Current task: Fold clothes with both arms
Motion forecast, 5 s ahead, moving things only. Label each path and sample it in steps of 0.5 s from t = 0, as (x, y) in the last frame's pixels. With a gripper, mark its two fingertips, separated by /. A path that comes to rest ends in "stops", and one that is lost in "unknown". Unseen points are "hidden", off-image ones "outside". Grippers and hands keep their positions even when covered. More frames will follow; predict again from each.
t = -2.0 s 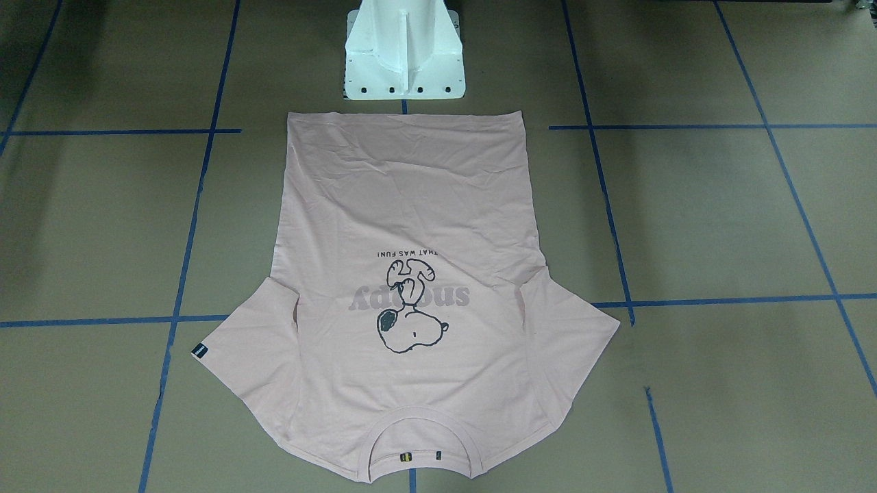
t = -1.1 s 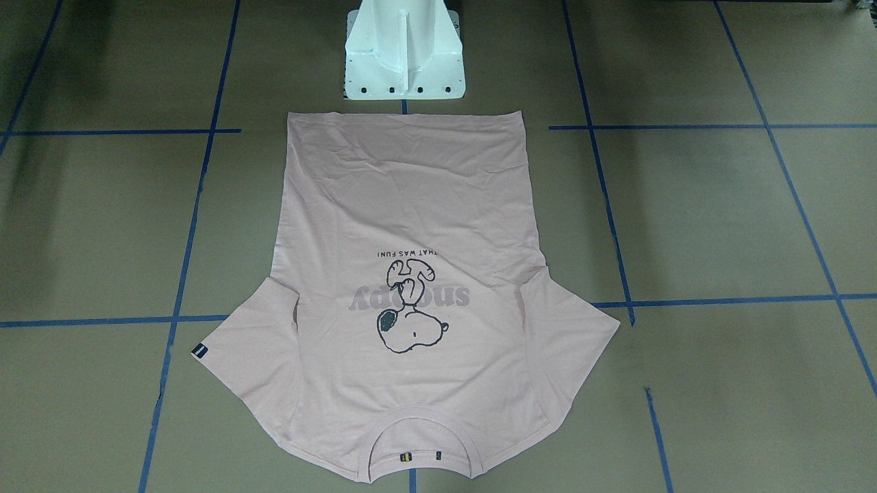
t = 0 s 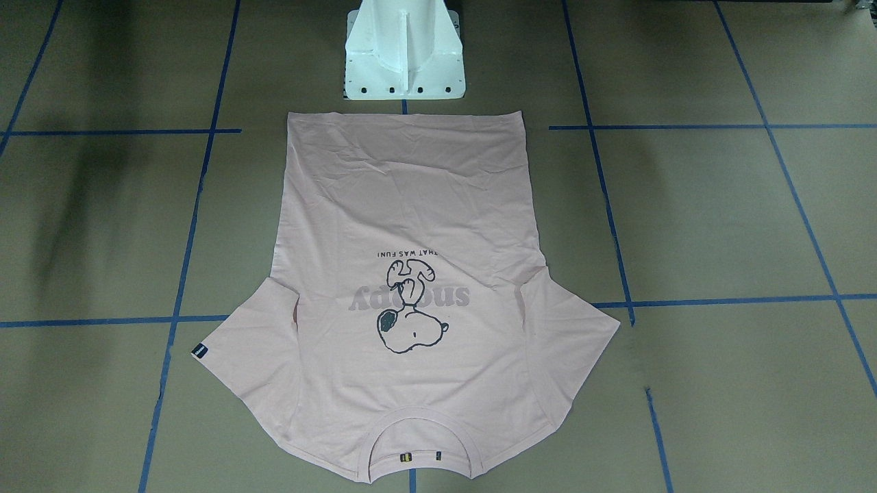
robot's left gripper: outside (857, 303)/(791, 270) (835, 303)/(771, 270) stops
robot's right gripper: outside (108, 350)/(43, 360) (198, 369)/(150, 373) (219, 365)/(180, 367) (222, 362)/(187, 364) (220, 362)/(187, 363) (208, 363)/(198, 364) (210, 362)/(209, 362) (243, 356)/(243, 356) (324, 352)/(324, 352) (352, 352)/(345, 351)

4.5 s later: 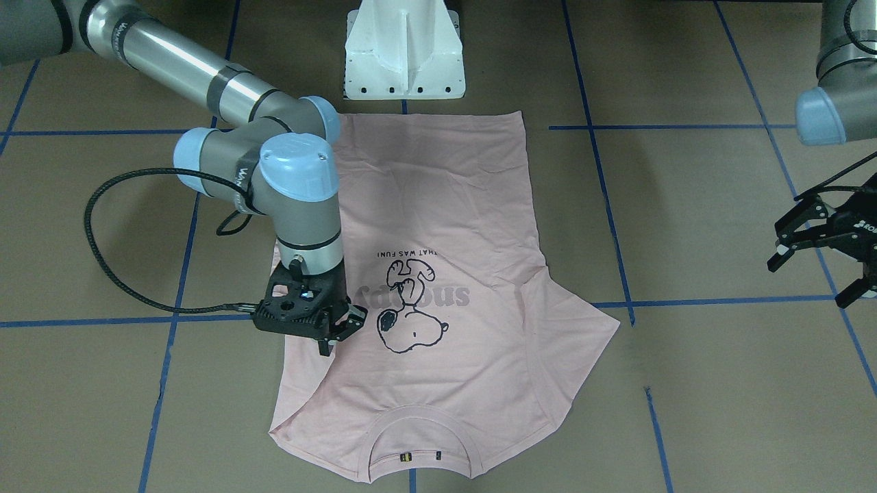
robot's left gripper: (836, 303)/(772, 270) (835, 303)/(771, 270) (781, 307)/(722, 282) (683, 309)/(639, 300) (635, 308)/(603, 307) (624, 319)/(599, 319) (624, 326)/(602, 326) (610, 326)/(610, 326) (579, 319)/(578, 319) (503, 320)/(502, 320) (479, 321)/(463, 323)
robot's right gripper: (328, 352)/(328, 352) (355, 353)/(343, 351) (348, 356)/(292, 355) (225, 340)/(162, 354) (193, 333)/(132, 350) stops

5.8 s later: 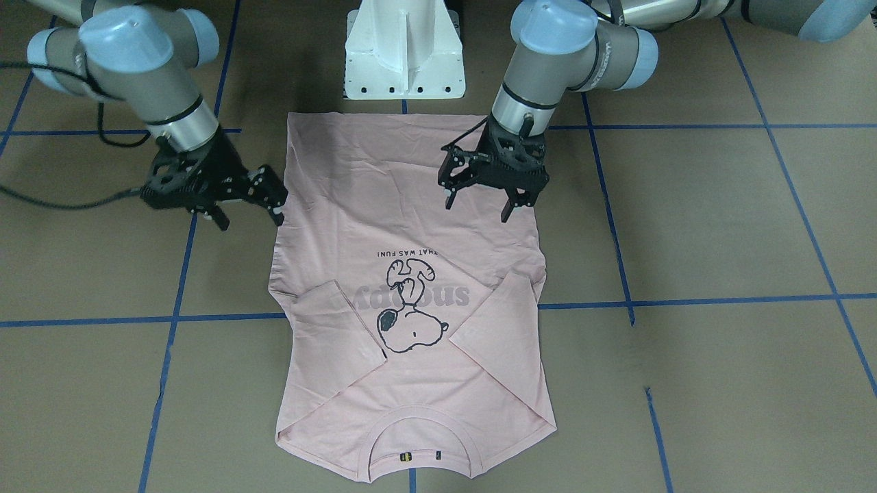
robot's left gripper: (501, 219)/(450, 206) (497, 148)/(452, 134) (510, 117)/(472, 112) (521, 113)/(493, 112) (531, 113)/(504, 113) (528, 115)/(506, 115) stops
robot's right gripper: (282, 220)/(232, 225) (308, 134)/(265, 134) (311, 111)/(272, 111) stops

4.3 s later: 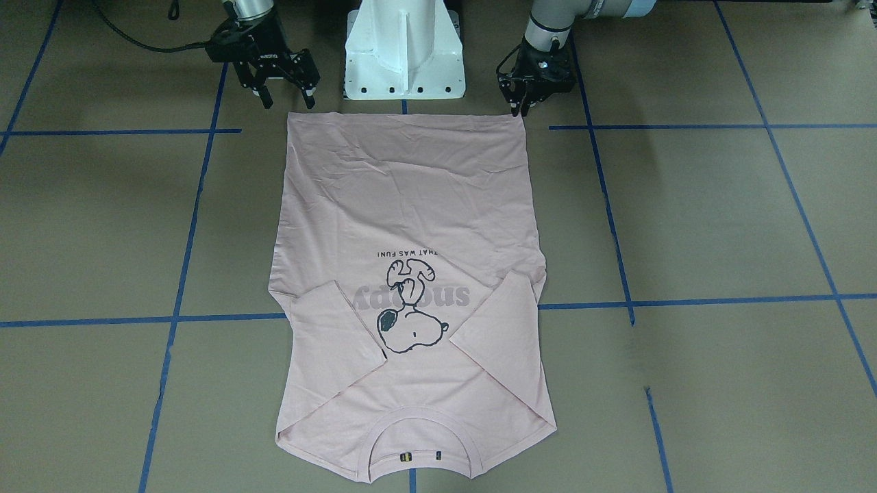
pink Snoopy T-shirt: (410, 294) (410, 294) (410, 294) (410, 294) (410, 294) (410, 294) (410, 294) (410, 294) (410, 294) (408, 289) (401, 263)
robot's left gripper: (522, 115)/(513, 115) (523, 115)/(513, 116) (522, 115)/(513, 116) (517, 115)/(516, 115) (512, 114)/(512, 114) (507, 112)/(506, 112) stops
robot's right gripper: (311, 108)/(272, 108) (311, 108)/(272, 108) (311, 108)/(272, 108) (312, 109)/(272, 109) (305, 116)/(273, 113) (305, 120)/(277, 116) (311, 123)/(285, 119) (307, 125)/(281, 121) (306, 127)/(282, 123) (301, 125)/(296, 124) (301, 119)/(300, 119)

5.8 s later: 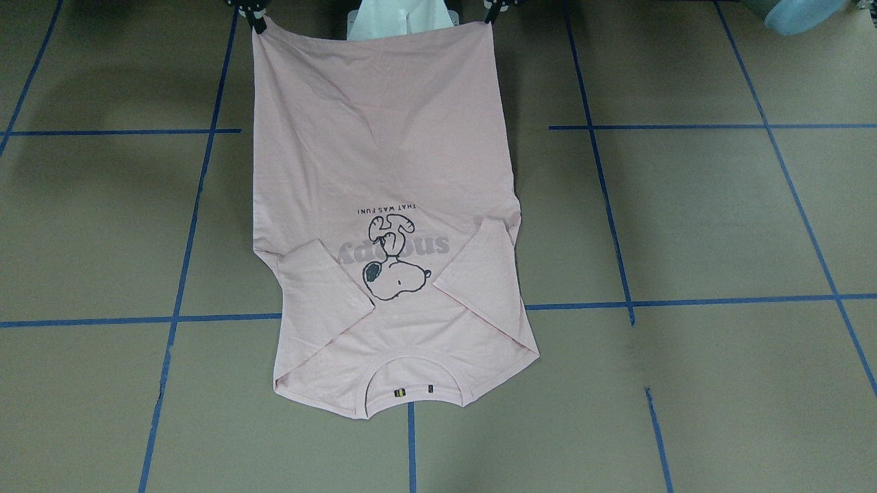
pink Snoopy T-shirt: (389, 219) (392, 226) (394, 270) (396, 288) (399, 295) (396, 299) stops
robot's left gripper: (489, 22)/(488, 22) (500, 55)/(499, 55) (521, 159)/(520, 159) (545, 220)/(544, 220) (557, 312)/(556, 312) (606, 372)/(578, 367) (626, 332)/(570, 318) (577, 251)/(529, 239) (536, 218)/(494, 211) (521, 214)/(493, 209) (519, 212)/(493, 208)
robot's right gripper: (261, 32)/(261, 32) (273, 51)/(272, 51) (262, 160)/(261, 159) (248, 259)/(248, 259) (256, 347)/(255, 347) (241, 415)/(211, 409) (251, 385)/(193, 382) (258, 341)/(200, 342) (262, 331)/(204, 332) stops

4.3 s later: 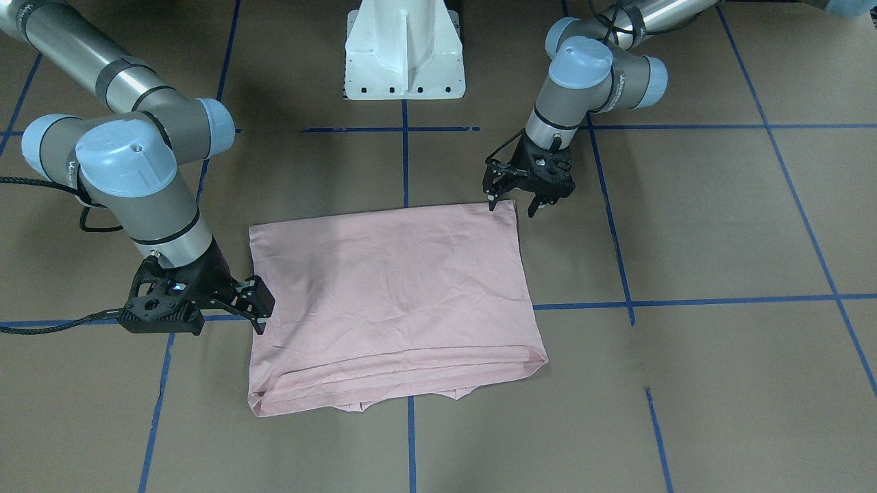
pink Snoopy T-shirt: (393, 304) (393, 304) (393, 304) (393, 304) (429, 313) (470, 323) (492, 333) (501, 343) (510, 352) stops
robot's left gripper: (530, 215)/(491, 208) (519, 213)/(494, 208) (516, 211)/(493, 206) (504, 207)/(502, 207) (535, 216)/(534, 216) (625, 302)/(625, 301) (651, 411)/(650, 411) (666, 440)/(656, 437) (685, 422)/(632, 404) (688, 416)/(629, 396) (687, 414)/(629, 394)
robot's right gripper: (262, 331)/(204, 332) (262, 331)/(204, 332) (262, 331)/(204, 332) (261, 330)/(203, 331) (264, 328)/(206, 330) (268, 326)/(211, 327) (271, 326)/(214, 326) (279, 324)/(222, 325) (350, 331)/(298, 325) (412, 341)/(368, 332) (428, 318)/(388, 310)

